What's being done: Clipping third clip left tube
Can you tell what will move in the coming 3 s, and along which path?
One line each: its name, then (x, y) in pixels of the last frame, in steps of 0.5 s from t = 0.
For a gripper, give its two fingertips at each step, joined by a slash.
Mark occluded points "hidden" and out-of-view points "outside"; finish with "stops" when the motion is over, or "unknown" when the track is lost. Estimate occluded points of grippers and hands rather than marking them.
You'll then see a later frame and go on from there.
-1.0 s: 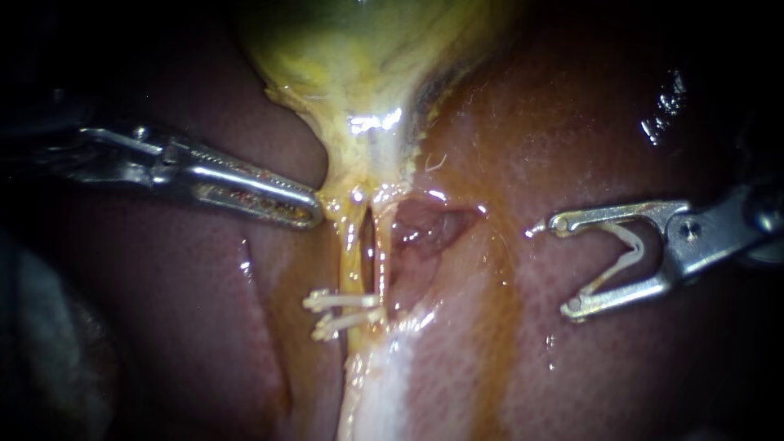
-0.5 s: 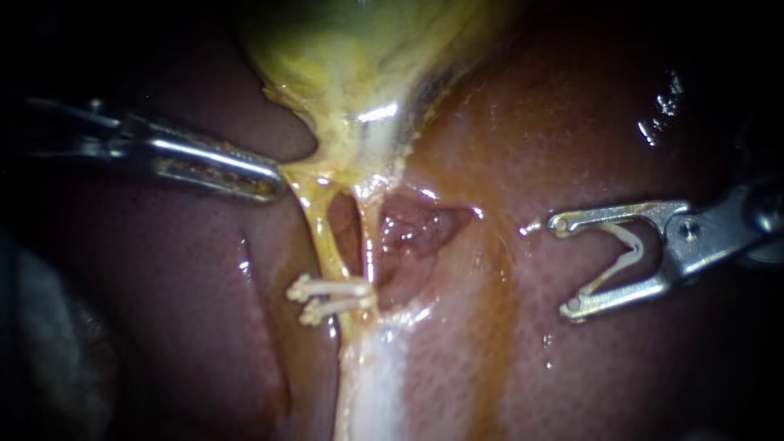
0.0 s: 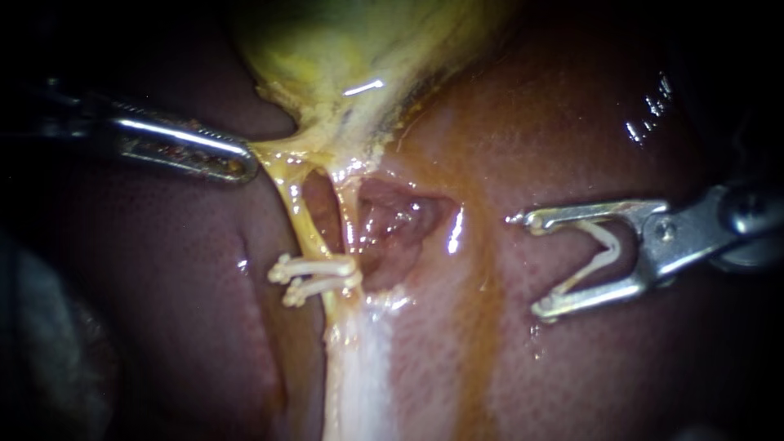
white surgical clip: (581, 260) (453, 279) (377, 233) (364, 231) (346, 229) (305, 222) (288, 207)
right gripper: (524, 220)/(534, 312) (401, 246)/(397, 331) (333, 205)/(303, 274) (326, 206)/(295, 272) (310, 206)/(282, 267) (264, 201)/(245, 255) (243, 187)/(224, 237)

